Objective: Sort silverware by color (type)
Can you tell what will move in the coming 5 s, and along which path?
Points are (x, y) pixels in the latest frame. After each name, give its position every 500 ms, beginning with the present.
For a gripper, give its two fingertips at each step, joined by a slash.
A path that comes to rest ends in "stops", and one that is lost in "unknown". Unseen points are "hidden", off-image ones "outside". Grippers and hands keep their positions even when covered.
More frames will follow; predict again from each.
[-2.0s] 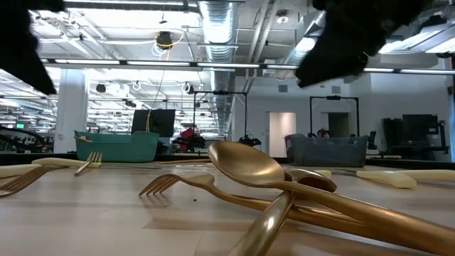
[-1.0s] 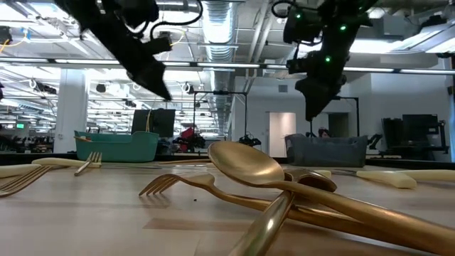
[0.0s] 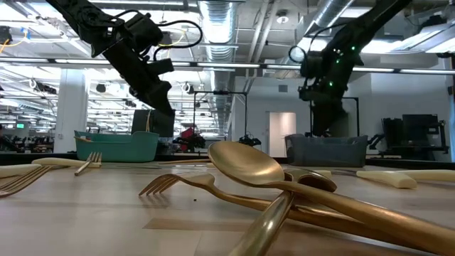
small gold utensil: hidden hidden hidden hidden hidden (291, 86) (239, 36) (235, 28) (231, 36) (229, 47) (235, 52)
robot's left gripper: (168, 114)/(172, 116) (162, 115)/(167, 116) (155, 121)/(159, 123) (154, 118)/(158, 119) (155, 117)/(160, 119) (198, 91)/(202, 87) (230, 65)/(233, 59) (233, 65)/(236, 61) (237, 67)/(240, 61) (237, 66)/(242, 60) (240, 55)/(240, 54)
robot's right gripper: (314, 135)/(318, 137) (317, 152)/(319, 153) (316, 152)/(317, 151) (319, 167)/(320, 166) (314, 148)/(315, 147) (273, 78)/(273, 78) (222, 24)/(222, 25) (212, 23)/(212, 25) (230, 31)/(230, 32) (215, 36)/(215, 37) (231, 38)/(231, 40)

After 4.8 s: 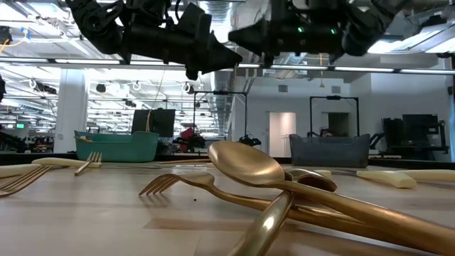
small gold utensil: (233, 51) (237, 53) (108, 34) hidden hidden hidden hidden hidden hidden hidden hidden
cream-handled knife: (217, 166) (217, 166) (217, 166) (217, 166) (217, 166) (217, 166) (217, 166) (217, 166) (234, 162) (250, 159) (280, 156)
robot's left gripper: (238, 62)/(240, 60) (239, 56)/(239, 56) (118, 28)/(118, 28) outside outside outside (51, 61)/(43, 52) (120, 78)/(121, 76) (130, 71)/(133, 69) (131, 65)/(135, 63) (136, 59)/(142, 55)
robot's right gripper: (229, 36)/(229, 37) (231, 28)/(231, 35) (245, 5)/(245, 19) (251, 17)/(253, 30) (251, 19)/(253, 32) (263, 69)/(267, 75) (253, 129)/(258, 130) (224, 154)/(228, 154) (236, 168)/(238, 168) (260, 164)/(261, 164) (306, 123)/(308, 120)

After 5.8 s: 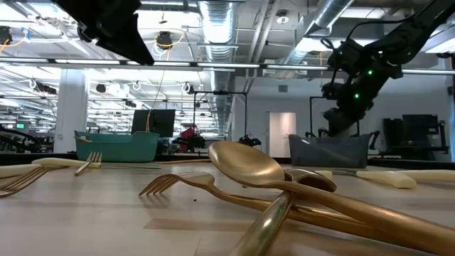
cream-handled knife: (405, 174) (405, 174) (405, 174) (405, 174) (401, 166) (395, 159) (395, 173) (395, 176) (397, 176) (398, 172) (345, 104)
cream-handled knife: (375, 177) (375, 177) (375, 177) (375, 177) (374, 172) (378, 170) (392, 185) (395, 188) stops
robot's left gripper: (146, 63)/(152, 64) (144, 83)/(150, 85) (152, 107)/(158, 107) (149, 116)/(155, 117) (154, 117)/(159, 118) stops
robot's right gripper: (331, 135)/(337, 131) (324, 141)/(330, 141) (350, 148)/(354, 150) (390, 174)/(393, 174) (393, 184)/(395, 183) (367, 121)/(367, 121) (344, 113)/(345, 113) (359, 149)/(359, 149) (397, 187)/(393, 183) (397, 182)/(396, 180) (333, 103)/(333, 101)

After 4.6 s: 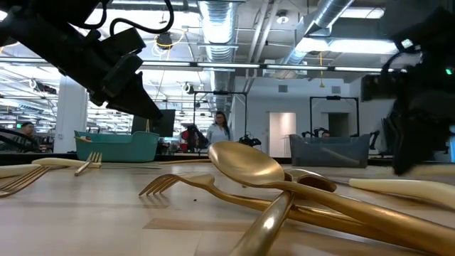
cream-handled knife: (398, 171) (341, 103) (324, 106) (326, 131) (329, 151) stops
gold fork: (88, 163) (88, 163) (88, 163) (88, 163) (88, 163) (88, 163) (88, 163) (88, 163) (88, 163) (83, 164) (113, 141)
cream-handled knife: (25, 170) (25, 170) (25, 170) (25, 170) (25, 170) (25, 170) (25, 170) (25, 170) (25, 170) (25, 170) (10, 168)
robot's left gripper: (155, 117)/(161, 117) (156, 116)/(162, 115) (152, 122)/(157, 122) (145, 132)/(151, 132) (151, 128)/(157, 127) (172, 101)/(177, 97) (158, 116)/(162, 115) (83, 143)/(84, 143) (89, 151)/(97, 150) (79, 169)/(91, 171) (105, 149)/(106, 149)
robot's right gripper: (393, 172)/(392, 170) (326, 94)/(327, 92) (330, 110)/(331, 108) (328, 130)/(330, 126) (317, 121)/(324, 121) (311, 111)/(314, 117) (311, 104)/(314, 116) (315, 98)/(321, 108) (316, 92)/(321, 102) stops

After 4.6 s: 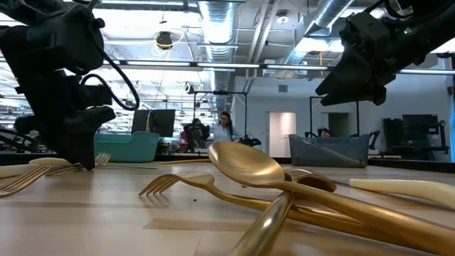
gold fork: (82, 164) (121, 135) (53, 32) hidden hidden hidden hidden hidden hidden hidden hidden
cream-handled knife: (88, 164) (88, 164) (88, 164) (88, 164) (88, 164) (88, 164) (88, 164) (88, 164) (88, 164) (87, 164) (189, 119)
cream-handled knife: (25, 170) (6, 168) stops
robot's left gripper: (83, 168)/(91, 169) (108, 134)/(108, 134) (24, 32)/(24, 31) outside outside (95, 66)/(95, 68) (126, 119)/(124, 121) (108, 140)/(106, 142) (94, 165)/(89, 169) (96, 168)/(95, 168) (201, 112)/(201, 112)
robot's right gripper: (316, 93)/(321, 103) (317, 90)/(323, 99) (305, 92)/(312, 103) (300, 84)/(307, 97) (299, 83)/(306, 96) (300, 84)/(306, 98) (305, 92)/(310, 104) (305, 94)/(310, 106) (310, 99)/(314, 110) (310, 100)/(315, 111) (288, 101)/(296, 108)

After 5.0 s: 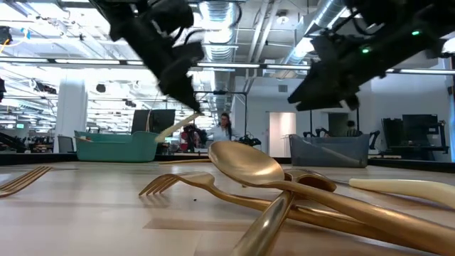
cream-handled knife: (189, 119) (238, 63) (242, 15) (235, 5) (226, 3) (220, 2) (223, 3) (242, 20) (281, 60) (313, 106) (325, 144)
robot's left gripper: (201, 112)/(201, 112) (245, 48)/(246, 47) outside outside outside outside outside outside (224, 81)/(224, 81) (215, 87)/(216, 87) (207, 99)/(207, 98)
robot's right gripper: (288, 101)/(296, 108) (268, 40)/(272, 55) outside outside outside outside outside outside (283, 47)/(283, 47) (305, 104)/(305, 104) (313, 131)/(317, 128)

